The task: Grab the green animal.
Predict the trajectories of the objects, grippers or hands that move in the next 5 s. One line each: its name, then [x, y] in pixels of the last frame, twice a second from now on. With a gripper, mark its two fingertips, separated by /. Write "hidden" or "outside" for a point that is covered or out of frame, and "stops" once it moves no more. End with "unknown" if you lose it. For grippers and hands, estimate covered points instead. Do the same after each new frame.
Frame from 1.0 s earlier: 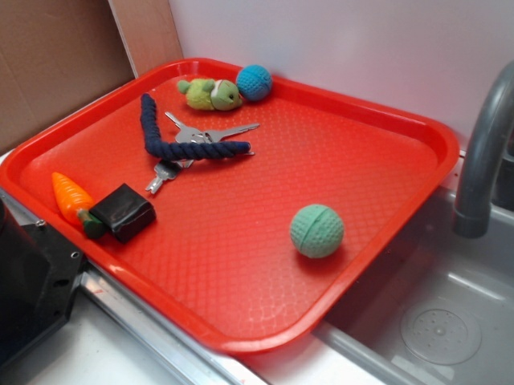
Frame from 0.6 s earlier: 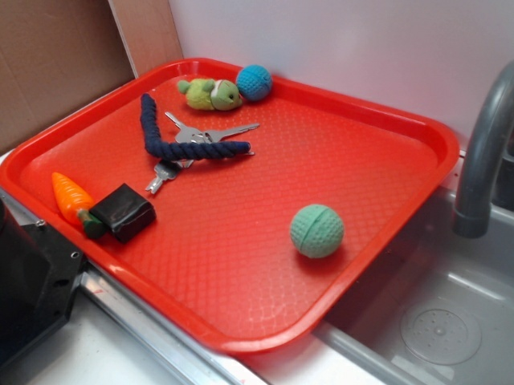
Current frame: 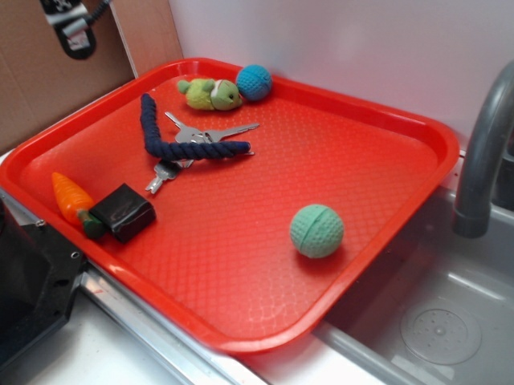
green plush animal: [210, 95] [210, 95] [215, 94] [227, 94] [237, 95] [228, 98] [221, 113] [222, 116] [222, 117] [224, 119] [227, 120]
blue ball: [254, 83] [254, 83] [256, 83] [263, 85] [271, 87] stops
robot's right gripper: [76, 27]/[93, 51] [145, 49]/[157, 74] [198, 81]/[205, 109] [218, 92]/[223, 119] [216, 99]/[220, 114] [194, 65]/[196, 73] [190, 53]/[191, 71] [198, 53]/[203, 85] [190, 54]/[205, 75] [166, 77]/[208, 75] [182, 122]/[235, 107]

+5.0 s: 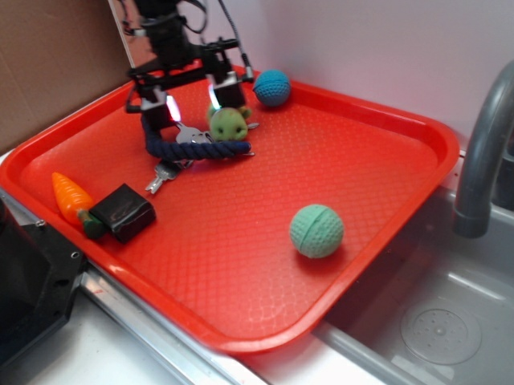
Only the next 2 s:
green plush animal: [227, 120] [238, 113] [237, 113] [220, 89] [194, 50]
robot's right gripper: [182, 122]/[235, 107] [207, 129]/[252, 104] [212, 127]/[244, 110] [217, 125]/[238, 115] [191, 57]/[214, 55]

